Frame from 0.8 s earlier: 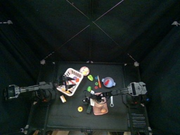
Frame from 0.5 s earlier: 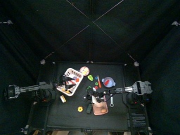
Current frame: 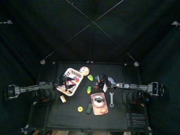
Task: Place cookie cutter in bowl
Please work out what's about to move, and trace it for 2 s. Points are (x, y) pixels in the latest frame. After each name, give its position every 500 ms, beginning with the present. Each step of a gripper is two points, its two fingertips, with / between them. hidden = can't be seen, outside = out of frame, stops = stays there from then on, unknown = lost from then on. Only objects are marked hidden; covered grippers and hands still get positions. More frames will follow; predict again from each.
right gripper: (94, 88)/(94, 86) (104, 82)/(105, 81) (106, 82)/(106, 81) (108, 82)/(108, 81) (109, 82)/(109, 81)

